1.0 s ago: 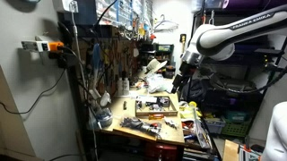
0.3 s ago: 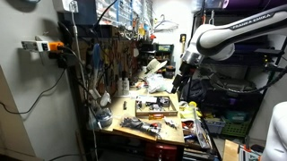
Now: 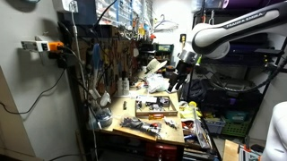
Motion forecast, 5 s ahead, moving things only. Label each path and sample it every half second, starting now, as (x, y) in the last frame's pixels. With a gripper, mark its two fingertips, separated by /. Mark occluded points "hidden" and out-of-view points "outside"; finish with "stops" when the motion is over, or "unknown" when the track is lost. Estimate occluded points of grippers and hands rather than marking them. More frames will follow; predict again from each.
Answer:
small dark cylindrical part: (125, 106) (125, 106) (125, 106) (125, 106) (125, 106) (125, 106) (125, 106) (125, 106) (125, 106) (125, 106) (133, 105)
gripper: (176, 90)/(170, 92) (157, 94)/(148, 97) (143, 96)/(133, 100) (137, 96)/(127, 101) (136, 96)/(126, 100) (133, 101)/(122, 104) (131, 103)/(120, 106) (130, 104)/(121, 107) (128, 106)/(125, 107) (127, 105)/(124, 106) (132, 103)/(130, 103)

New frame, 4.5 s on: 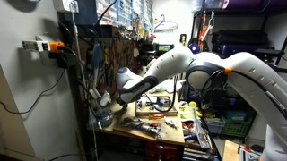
small dark cylindrical part: (124, 106) (132, 105) (140, 104) (148, 104) (150, 106) (150, 107) (147, 108) stops
gripper: (127, 105)/(125, 106) (131, 103)/(129, 103) (144, 104)/(142, 105) (152, 105)/(150, 106) (153, 106)/(151, 107) (152, 107)/(149, 108) (148, 109)/(146, 110) (148, 109)/(145, 109) (149, 109)/(146, 109) (149, 103)/(139, 104) (148, 97)/(136, 98)

